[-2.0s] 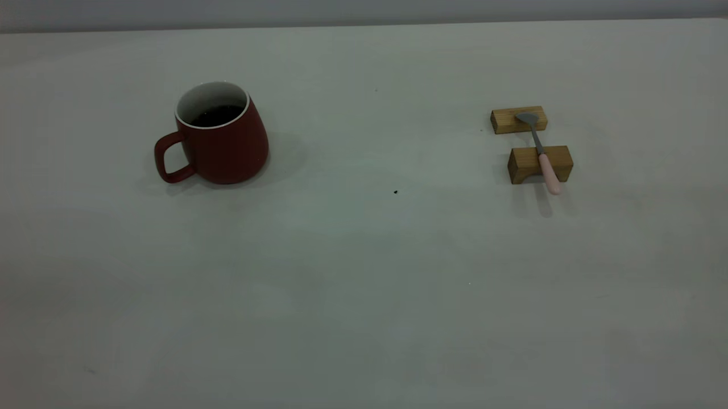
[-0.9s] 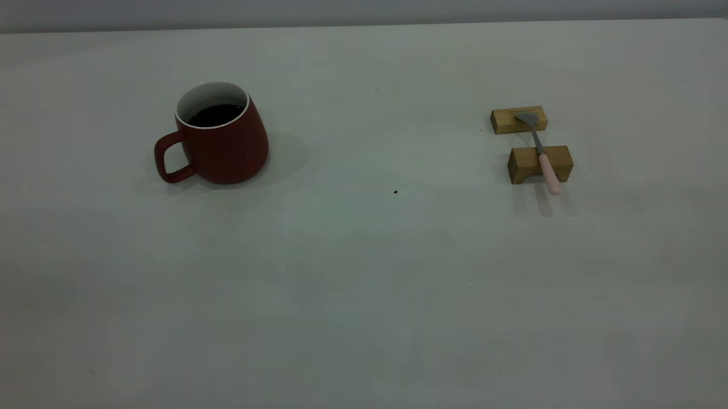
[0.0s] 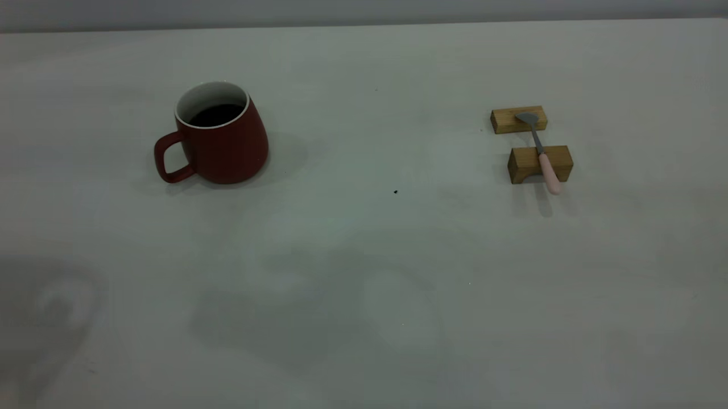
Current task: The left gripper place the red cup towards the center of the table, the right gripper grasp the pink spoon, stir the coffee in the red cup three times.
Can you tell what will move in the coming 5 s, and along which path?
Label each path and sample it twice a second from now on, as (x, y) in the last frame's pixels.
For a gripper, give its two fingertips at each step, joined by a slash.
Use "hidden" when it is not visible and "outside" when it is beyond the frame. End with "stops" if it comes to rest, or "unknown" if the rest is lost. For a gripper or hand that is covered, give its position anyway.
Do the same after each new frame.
red cup: (218, 133) (218, 133) (218, 133) (248, 133) (306, 133) (358, 129) (369, 128) stops
robot's left gripper: outside outside/(33, 43) (112, 77)/(125, 100) (180, 114)/(169, 144) (267, 110)/(257, 142) (332, 100)/(330, 135) outside/(169, 6) outside outside outside outside

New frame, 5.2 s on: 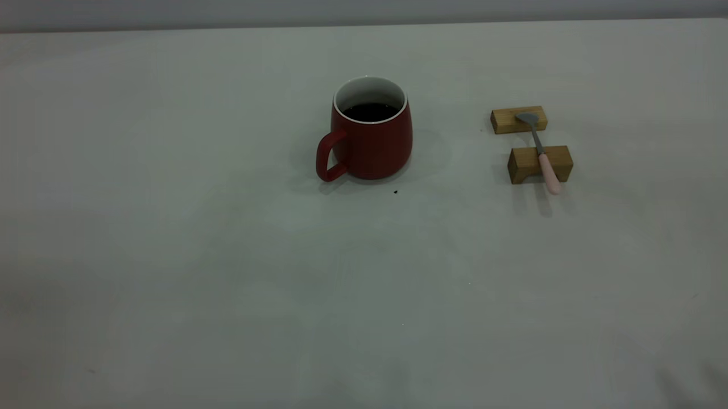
pink-handled spoon: (541, 153) (541, 153) (541, 153) (541, 153) (541, 153) (542, 153) (506, 105) (432, 61) (350, 24) (345, 58) (385, 86)
robot's right gripper: outside (693, 54)/outside (548, 106)/(602, 113) (532, 144)/(582, 146) (527, 177)/(574, 178) (537, 199)/(560, 200) (515, 147)/(525, 150) (330, 8)/(334, 22) outside (293, 18)/(292, 27) (352, 47)/(351, 55)

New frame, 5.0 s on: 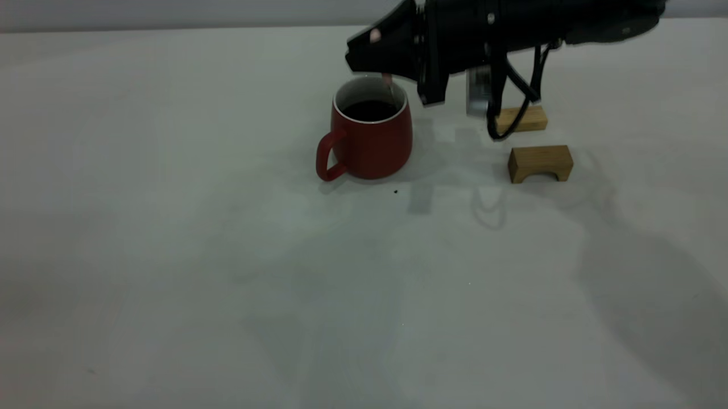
pink-handled spoon: (388, 89) (355, 87) (365, 86) (356, 93) (361, 98) (372, 93) (374, 109) (370, 127) stops
robot's right gripper: (352, 53)/(351, 61) (315, 46)/(314, 54) (322, 61)/(322, 69) (351, 50)/(350, 58) (306, 59)/(305, 68) (344, 40)/(343, 49) (342, 32)/(344, 73) (364, 44)/(393, 87) outside outside outside

